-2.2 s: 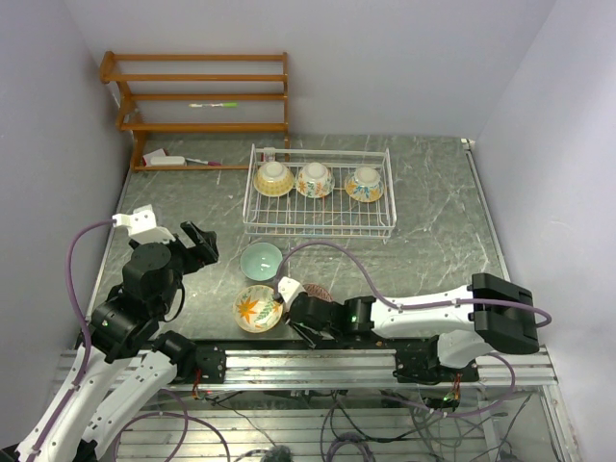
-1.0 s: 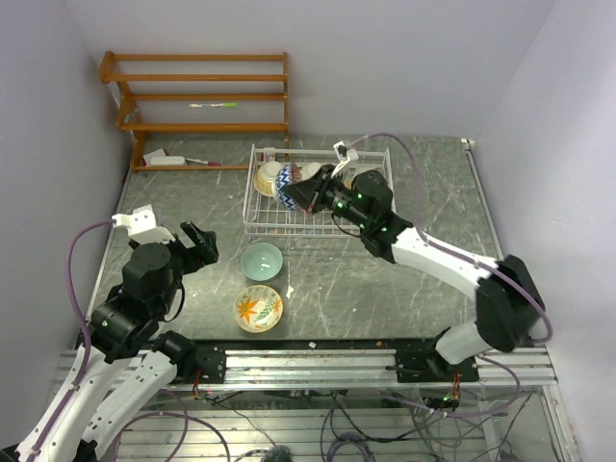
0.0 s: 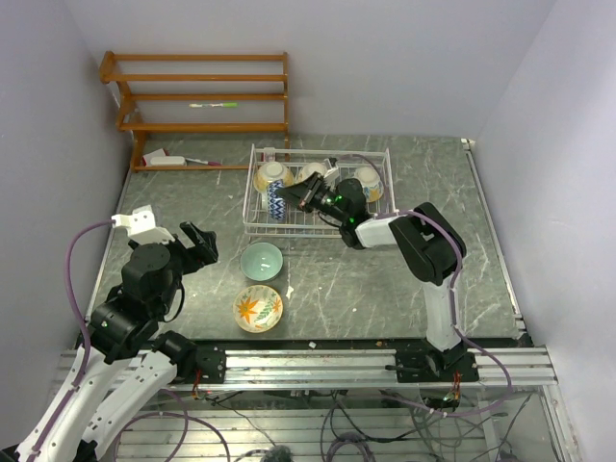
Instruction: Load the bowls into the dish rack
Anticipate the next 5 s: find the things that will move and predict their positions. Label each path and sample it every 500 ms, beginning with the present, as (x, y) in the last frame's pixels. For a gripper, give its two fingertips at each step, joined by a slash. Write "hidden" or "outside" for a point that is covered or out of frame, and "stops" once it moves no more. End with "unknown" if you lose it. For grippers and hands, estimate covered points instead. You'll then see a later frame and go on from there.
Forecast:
blue zigzag patterned bowl: (274, 199) (281, 195) (292, 197) (296, 201) (298, 205) (299, 208) (299, 209) (299, 210) (294, 210) (281, 212) (271, 214)
robot's right gripper: (276, 192)/(277, 192) (285, 195)/(286, 197) (294, 204)/(296, 207) (296, 205)/(302, 212) (293, 207)/(310, 219) (295, 207)/(319, 216) (296, 207)/(325, 209) (289, 201)/(318, 200) (277, 201)/(306, 197) (260, 210)/(287, 204) (264, 208)/(292, 202)

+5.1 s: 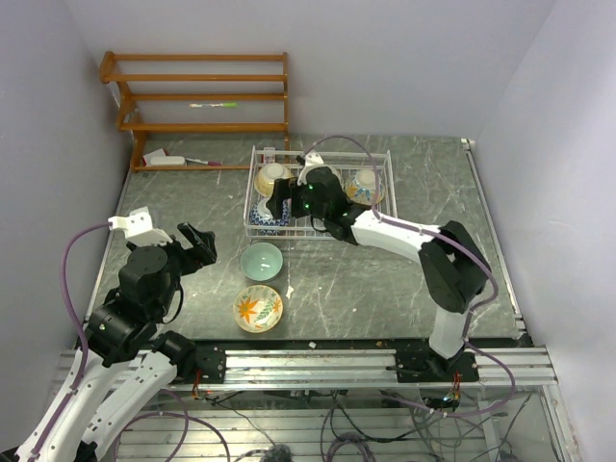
pale green bowl: (261, 261) (261, 261) (261, 261) (262, 260) (262, 257) (267, 235) (297, 205) (301, 206) (305, 202) (307, 208) (307, 210)
robot's left gripper: (179, 242)/(211, 233) (174, 244)/(206, 233) (151, 252)/(181, 236) stops
robot's right gripper: (267, 204)/(296, 197) (249, 247)/(280, 229) (234, 277)/(254, 261) (233, 276)/(246, 266) (243, 270)/(245, 268) (254, 235)/(256, 234) (293, 197)/(294, 197) (296, 198)/(297, 199) (300, 194)/(302, 198) (307, 202)/(312, 207) (294, 178)/(307, 180)

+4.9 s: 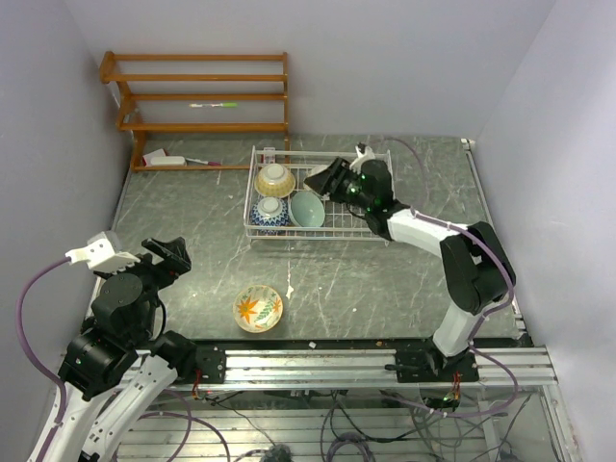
pale green bowl: (307, 210) (307, 210) (310, 211) (311, 209) (309, 206) (300, 206) (297, 209) (303, 213) (310, 215) (315, 217) (317, 218)
robot's right gripper: (305, 181)/(315, 185) (286, 201)/(303, 200) (282, 210)/(296, 208) (291, 212)/(294, 212) (297, 198)/(299, 198) (294, 199)/(295, 199) (303, 200)/(303, 202) (309, 202)/(310, 207) (319, 203)/(324, 208) (325, 203)/(334, 209) (328, 201)/(341, 208)

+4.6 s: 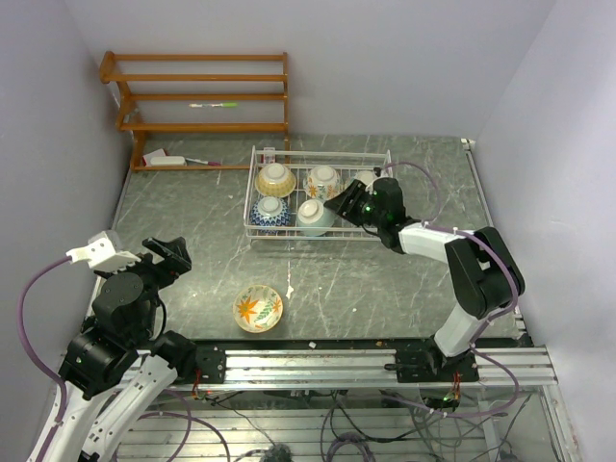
cream bowl with orange flower: (258, 308) (258, 308) (258, 308) (258, 308) (258, 308) (258, 308) hidden (270, 274) (301, 227) (340, 207) (345, 203)
robot's right gripper: (326, 203)/(335, 210) (329, 200)/(343, 206) (303, 204)/(331, 203) (256, 290)/(275, 264) (252, 346)/(261, 318) (254, 338)/(258, 326) (251, 328)/(253, 323) (258, 294)/(259, 292) (298, 229)/(299, 228) (345, 196)/(346, 197) (352, 193)/(352, 193)

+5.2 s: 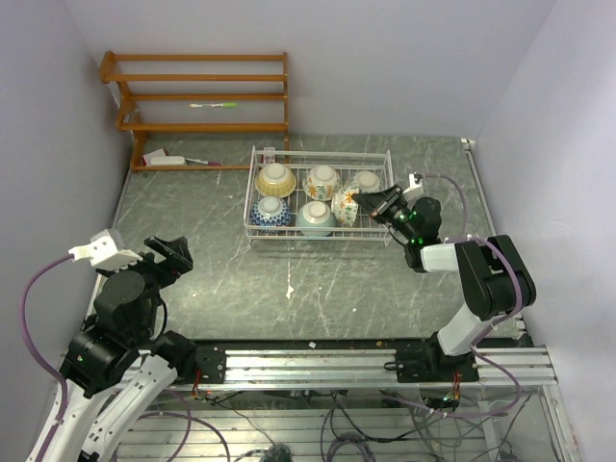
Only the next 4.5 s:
cream bowl with orange flower: (346, 206) (348, 208) (351, 210) (355, 212) (362, 215) (369, 216) stops
robot's right gripper: (354, 195)/(354, 196) (357, 197)/(357, 198) (360, 195)/(362, 198) (366, 196)/(371, 201) (376, 196)/(383, 202) (372, 190)/(386, 197) (356, 184)/(374, 188) (359, 199)/(377, 202) (347, 204)/(365, 206) (343, 189)/(376, 189)

